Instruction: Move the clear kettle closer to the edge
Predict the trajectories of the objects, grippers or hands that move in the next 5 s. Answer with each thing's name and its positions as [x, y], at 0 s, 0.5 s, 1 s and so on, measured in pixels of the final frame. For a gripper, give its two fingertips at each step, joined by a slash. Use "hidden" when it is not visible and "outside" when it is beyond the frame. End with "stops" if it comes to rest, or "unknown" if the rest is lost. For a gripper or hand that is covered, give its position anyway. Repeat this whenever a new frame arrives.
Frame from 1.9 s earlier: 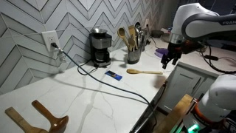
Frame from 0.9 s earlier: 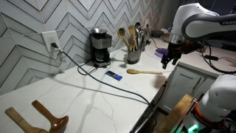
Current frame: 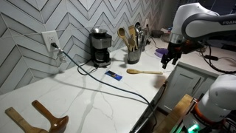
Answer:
gripper: [173, 66]/[164, 69] [174, 54]/[165, 57] [174, 43]/[166, 43] [169, 37]/[161, 33] [164, 33]/[156, 29] [162, 32]/[154, 28] [150, 27]/[145, 24] [142, 24]/[141, 23] [138, 26]/[138, 26] [139, 30]/[139, 30] [142, 32]/[142, 32]

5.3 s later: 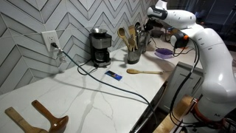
clear glass kettle: [142, 41] [143, 42] [144, 42] [144, 43] [144, 43] [147, 45] [151, 46] [153, 48] [155, 49] stops
gripper: [144, 33]/[144, 33] [147, 35]/[147, 35] [141, 33]/[141, 33] [135, 33]/[135, 33] [137, 35]/[136, 35] [140, 37]/[140, 37] [144, 40]/[144, 40] [146, 42]/[146, 42] [150, 43]/[150, 43] [150, 38]/[149, 38] [157, 29]/[156, 29]

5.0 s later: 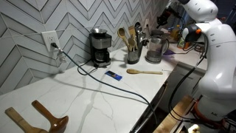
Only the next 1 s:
gripper: [157, 29]/[156, 29] [168, 16]/[164, 13] [179, 6]/[170, 2]

